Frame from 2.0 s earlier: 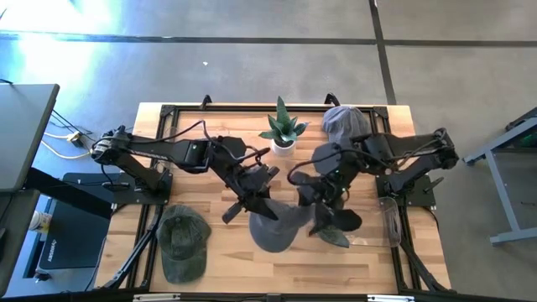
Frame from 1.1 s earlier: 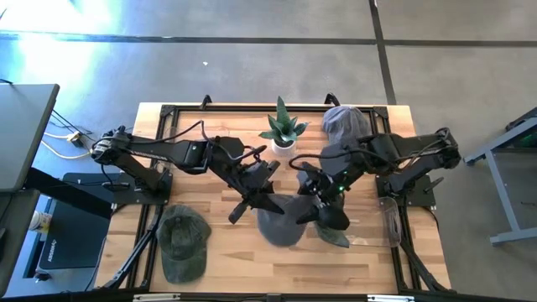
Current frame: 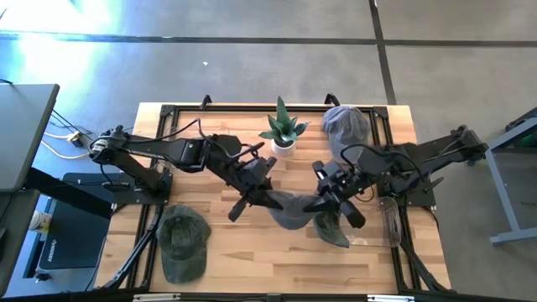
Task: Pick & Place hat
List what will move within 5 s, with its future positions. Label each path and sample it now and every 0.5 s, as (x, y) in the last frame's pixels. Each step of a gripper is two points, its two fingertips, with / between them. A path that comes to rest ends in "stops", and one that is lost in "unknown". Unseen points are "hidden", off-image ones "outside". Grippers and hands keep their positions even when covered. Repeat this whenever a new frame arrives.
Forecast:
gray baseball cap: (293, 209) (302, 209) (305, 211) (306, 213) (302, 212) (276, 190) (228, 146) (202, 140) (215, 139) (225, 141) (231, 141)
robot's left gripper: (284, 208)/(283, 209) (300, 199)/(293, 213) (301, 198)/(298, 207) (307, 205)/(304, 214) (303, 213)/(303, 213) (287, 185)/(287, 185) (245, 135)/(245, 135) (212, 121)/(212, 121) (218, 121)/(218, 121) (228, 123)/(228, 123) (245, 135)/(247, 137)
robot's right gripper: (305, 212)/(304, 211) (304, 207)/(304, 207) (305, 208)/(305, 208) (304, 209)/(304, 209) (307, 213)/(306, 212) (312, 172)/(310, 162) (312, 142)/(313, 131) (313, 135)/(315, 124) stops

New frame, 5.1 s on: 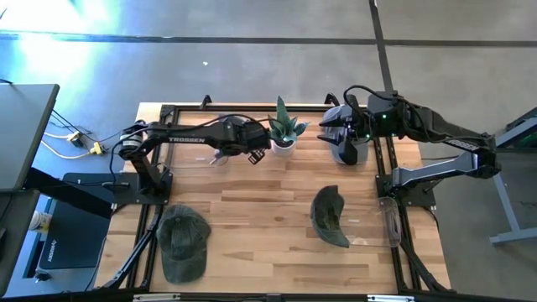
robot's left gripper: (244, 135)/(247, 138) (243, 140)/(249, 146) (245, 142)/(255, 152) (248, 137)/(258, 148) (215, 134)/(226, 140) (183, 154)/(184, 155) (169, 162)/(170, 162) (166, 164)/(166, 164) (171, 152)/(171, 152) (186, 111)/(186, 111) (209, 143)/(209, 143)

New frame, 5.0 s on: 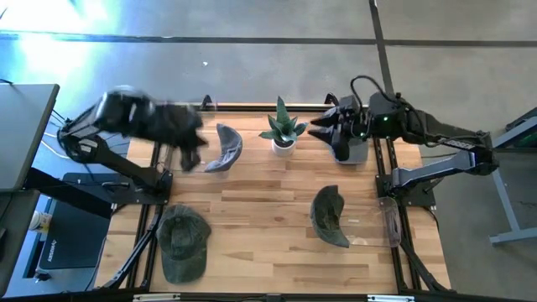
dark green baseball cap: (183, 242) (183, 242) (183, 242) (186, 245) (199, 257) (219, 259) (250, 231) (261, 218) (256, 223) (278, 234) (335, 264)
robot's left gripper: (209, 143)/(209, 143) (178, 229)/(178, 230) (157, 212)/(172, 223) (158, 210)/(171, 224) (189, 233)/(191, 236) (207, 254)/(207, 255) (240, 232)/(240, 232) (253, 217)/(253, 217) (255, 213)/(255, 213) (258, 218)/(259, 220) (290, 205)/(283, 226)
robot's right gripper: (308, 133)/(310, 124) (301, 164)/(301, 153) (311, 199)/(308, 186) (314, 205)/(310, 192) (317, 210)/(312, 197) (319, 213)/(314, 200) (306, 215)/(300, 200) (280, 214)/(274, 194) (274, 228)/(267, 211) (293, 241)/(291, 239) (330, 248)/(330, 247)

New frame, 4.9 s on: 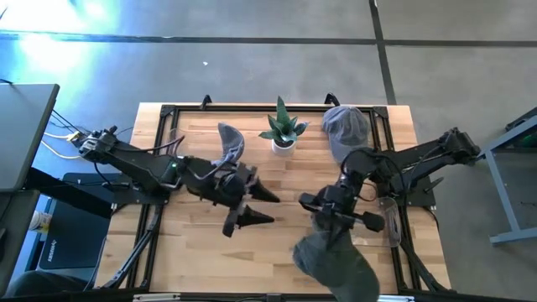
dark green baseball cap: (336, 265) (327, 262) (325, 253) (325, 244) (324, 244) (318, 241) (311, 245) (305, 243) (306, 244) (316, 251) (327, 258)
robot's left gripper: (281, 202)/(276, 220) (308, 233)/(293, 250) (293, 262)/(277, 271) (310, 229)/(301, 238) (308, 244)/(295, 251) (306, 255)/(304, 256) (307, 254)/(307, 255) (309, 248)/(309, 248) (308, 242)/(308, 242) (309, 246)/(306, 249) (299, 267)/(289, 272)
robot's right gripper: (328, 248)/(328, 248) (335, 246)/(335, 245) (350, 234)/(349, 234) (343, 228)/(343, 228) (342, 228)/(341, 228) (341, 230)/(340, 230) (353, 244)/(341, 238) (329, 246)/(315, 232) (348, 263)/(332, 253) (344, 258)/(343, 257) (358, 253)/(358, 253)

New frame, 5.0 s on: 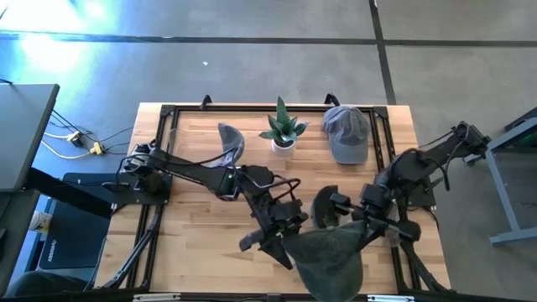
dark green baseball cap: (327, 258) (325, 254) (319, 245) (318, 242) (315, 236) (312, 232) (327, 223) (339, 217) (338, 220) (338, 224) (335, 227)
robot's left gripper: (299, 267)/(289, 273) (313, 245)/(308, 250) (322, 238)/(317, 242) (321, 239)/(320, 240) (324, 236)/(324, 236) (324, 232)/(324, 232) (317, 197)/(314, 202) (298, 184)/(296, 190) (268, 167)/(267, 175) (253, 164)/(251, 172) (247, 164)/(244, 172)
robot's right gripper: (360, 253)/(359, 252) (358, 252)/(358, 252) (349, 250)/(349, 250) (350, 251)/(342, 246) (337, 243)/(325, 232) (328, 235)/(328, 234) (338, 216)/(338, 216) (349, 190)/(349, 190) (349, 197)/(349, 197) (337, 199)/(337, 199) (323, 207)/(323, 207)

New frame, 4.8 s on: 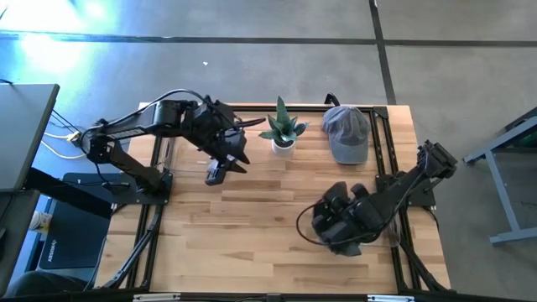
dark green baseball cap: (336, 226) (332, 228) (331, 229) (331, 229) (332, 229) (333, 229) (334, 229) (331, 224) (326, 217) stops
robot's left gripper: (249, 164)/(246, 172) (246, 163)/(244, 171) (242, 160)/(239, 168) (236, 157)/(234, 165) stops
robot's right gripper: (331, 203)/(331, 203) (321, 216)/(323, 214) (320, 230)/(328, 217) (296, 252)/(299, 238) (313, 250)/(318, 238) (308, 241)/(317, 229) (310, 227)/(312, 225) (309, 217)/(309, 216) (309, 197)/(310, 197) (304, 200)/(311, 198) (319, 201)/(332, 199)

